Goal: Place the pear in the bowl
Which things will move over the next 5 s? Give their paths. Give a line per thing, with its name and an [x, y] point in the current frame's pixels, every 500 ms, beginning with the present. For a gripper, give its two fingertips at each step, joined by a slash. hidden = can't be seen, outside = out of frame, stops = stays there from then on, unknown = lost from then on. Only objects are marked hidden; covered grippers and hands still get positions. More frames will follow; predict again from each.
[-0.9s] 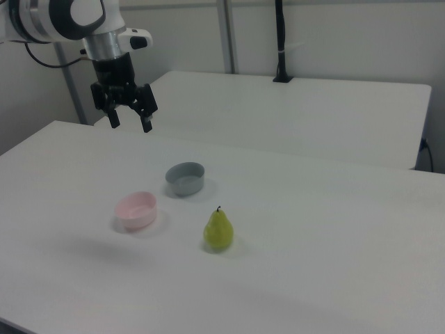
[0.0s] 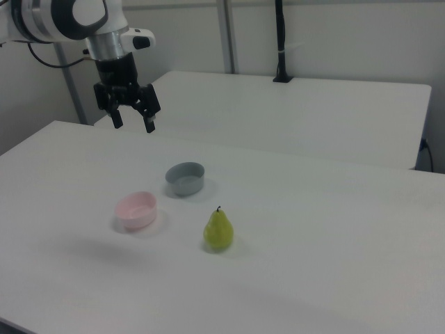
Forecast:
green pear: [218, 231] [218, 231] [218, 231] [218, 231] [219, 231] [219, 231] [215, 208] [209, 180] [191, 160] [150, 162] [136, 170]
gripper: [151, 132]/[122, 128] [184, 140]/[152, 138] [214, 168]/[180, 165] [222, 210]/[189, 206] [232, 228]/[200, 223] [233, 232]/[205, 228] [229, 232]/[206, 229] [224, 189]/[200, 187] [208, 159]/[184, 157] [157, 162]/[136, 161] [137, 171]/[116, 171]

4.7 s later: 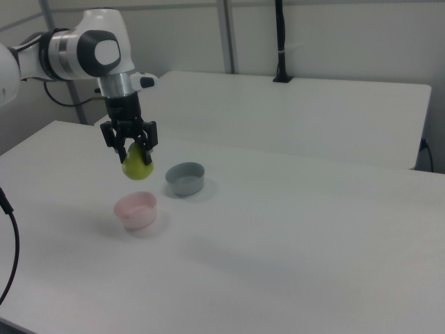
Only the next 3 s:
green pear: [137, 162] [136, 174] [135, 185] [134, 196] [135, 200] [136, 203] [136, 204]
gripper: [149, 164]/[127, 163] [134, 175]/[113, 175] [143, 190]/[122, 190] [145, 198]/[124, 198] [148, 197]/[120, 197] [148, 193]/[120, 193] [156, 155]/[127, 154]

